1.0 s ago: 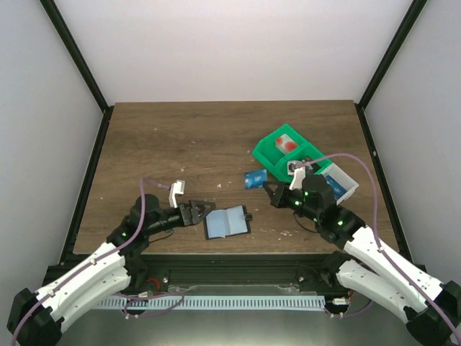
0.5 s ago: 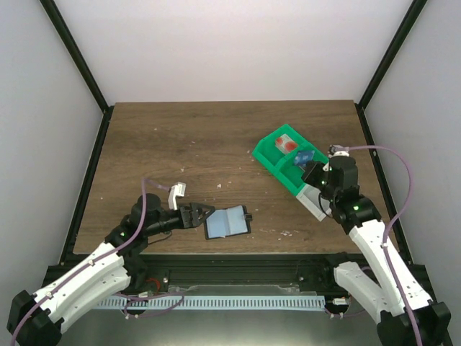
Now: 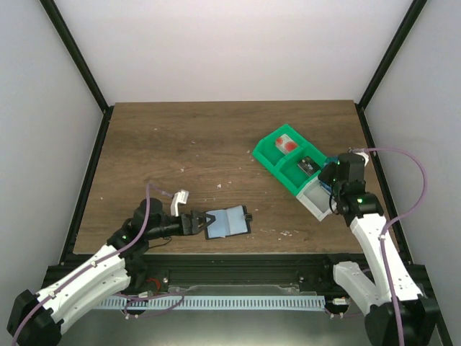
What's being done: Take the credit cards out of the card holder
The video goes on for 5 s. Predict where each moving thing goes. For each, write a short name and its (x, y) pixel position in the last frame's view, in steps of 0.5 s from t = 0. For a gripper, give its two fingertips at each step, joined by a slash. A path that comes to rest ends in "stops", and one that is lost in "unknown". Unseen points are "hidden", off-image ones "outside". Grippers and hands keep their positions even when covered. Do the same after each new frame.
blue credit card: (330, 163) (335, 173) (332, 175) (330, 178) (329, 180) (329, 180) (331, 182) (331, 186) (332, 187) hidden (332, 187)
robot's right gripper: (333, 167)/(333, 167) (341, 173)/(341, 173) (336, 177)/(336, 177) (335, 178)/(335, 178) (335, 180)/(335, 180) (334, 180)/(334, 180) (336, 182)/(336, 182) (338, 182)/(341, 185) (339, 175)/(343, 178) (311, 173)/(315, 176) (263, 197)/(268, 199)

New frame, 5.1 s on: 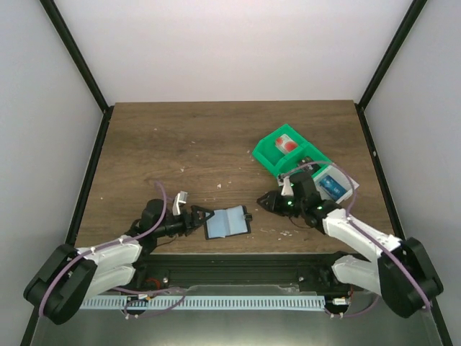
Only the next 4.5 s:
robot's left gripper: (205, 220)/(214, 212) (204, 218)/(211, 208) (203, 219)/(209, 208) (204, 222)/(212, 211) (207, 221)/(215, 209) (216, 221)/(224, 210) (220, 215)/(224, 211) (208, 212)/(218, 206) (193, 208)/(209, 202) (178, 176)/(195, 177)
robot's right gripper: (258, 201)/(263, 202) (227, 215)/(232, 216) (222, 222)/(226, 222) (224, 223)/(226, 223) (227, 224)/(230, 224) (226, 225)/(228, 225) (226, 225)/(228, 225) (235, 215)/(242, 215) (246, 211)/(265, 211) (272, 179)/(294, 178)

